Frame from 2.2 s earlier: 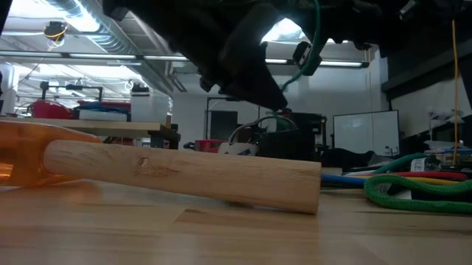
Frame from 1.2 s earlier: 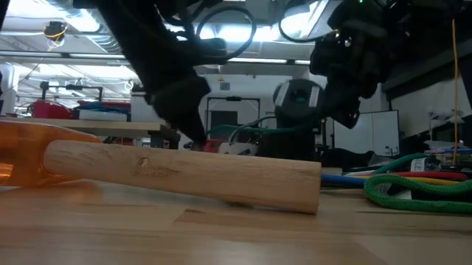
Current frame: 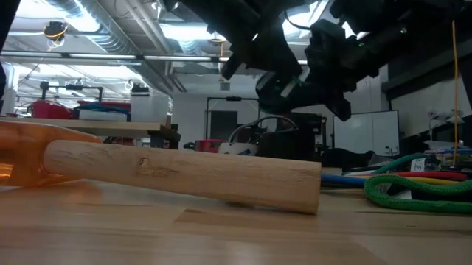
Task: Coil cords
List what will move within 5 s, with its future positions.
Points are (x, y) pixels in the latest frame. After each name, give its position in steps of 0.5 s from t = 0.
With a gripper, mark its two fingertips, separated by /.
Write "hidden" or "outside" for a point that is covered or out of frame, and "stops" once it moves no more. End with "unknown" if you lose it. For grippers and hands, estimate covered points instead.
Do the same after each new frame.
green cord: (280, 97) (283, 85) (277, 87) (280, 99) (292, 91) (302, 77) (308, 70) (307, 72) stops
black spool with white labels: (280, 90) (270, 74) (272, 69) (294, 85) (303, 79) (316, 66) (323, 59) (322, 61) stops
robot's left gripper: (300, 72)/(300, 72) (306, 81)/(306, 81) (273, 107)/(273, 107) (250, 108)/(250, 108) (266, 81)/(266, 81) (279, 68)/(279, 68) (290, 61)/(290, 61) (287, 67)/(287, 67) (280, 72)/(284, 71) (279, 75)/(282, 75) (288, 66)/(291, 66)
robot's right gripper: (287, 107)/(287, 107) (274, 85)/(274, 85) (277, 85)/(277, 86) (305, 99)/(305, 100) (316, 102)/(316, 103) (317, 87)/(317, 88) (317, 89)/(317, 89) stops

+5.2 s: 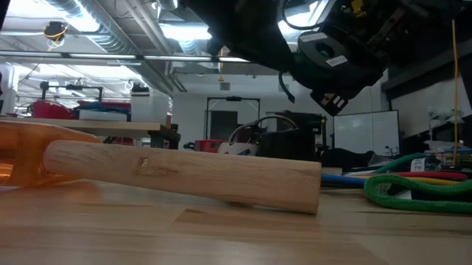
green cord: (307, 74) (312, 66) (287, 57) (247, 45) (188, 19) (153, 37) (157, 75) (162, 114) (168, 142) (175, 146) (175, 147)
black spool with white labels: (320, 60) (326, 56) (299, 49) (254, 39) (194, 12) (156, 29) (160, 70) (167, 109) (174, 139) (179, 145) (178, 147)
robot's left gripper: (289, 67)/(293, 66) (305, 56)/(309, 54) (300, 57)/(300, 57) (249, 37)/(249, 37) (180, 9)/(180, 9) (135, 29)/(135, 29) (148, 70)/(148, 70) (156, 114)/(156, 114) (165, 151)/(165, 151) (165, 166)/(165, 166) (166, 170)/(168, 167)
robot's right gripper: (317, 90)/(317, 91) (313, 82)/(313, 83) (313, 80)/(309, 85) (321, 71)/(316, 78) (324, 59)/(319, 67) outside outside outside outside stops

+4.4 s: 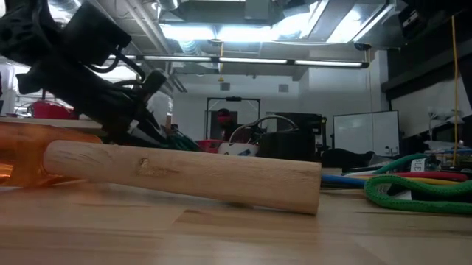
robot's left gripper: (164, 165)/(164, 165) (166, 169)/(168, 168) (162, 174)/(168, 169) (156, 180)/(165, 174) (131, 183)/(141, 177) (120, 173)/(127, 167) (129, 114)/(133, 109) (122, 79)/(124, 73) (119, 58)/(114, 51) (113, 15)/(103, 8) (132, 51)/(128, 46)
robot's right gripper: outside outside outside outside outside outside outside outside outside outside (400, 2)/(394, 8)

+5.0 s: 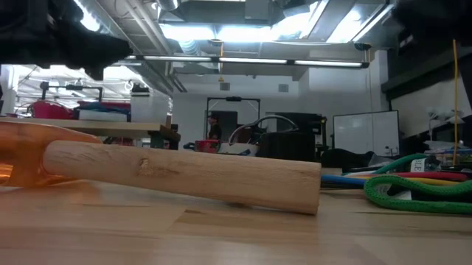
robot's left gripper: (132, 51)/(128, 46) (133, 61)/(129, 55) (133, 69)/(131, 62) (130, 85)/(128, 80) (130, 85)/(128, 80) (130, 85)/(128, 80) (128, 64)/(125, 57) stops
robot's right gripper: (400, 2)/(394, 8) (384, 56)/(380, 60) (376, 74)/(373, 77) (376, 76)/(372, 78) (375, 76)/(372, 79) (375, 77)/(372, 79) (378, 64)/(374, 67) stops

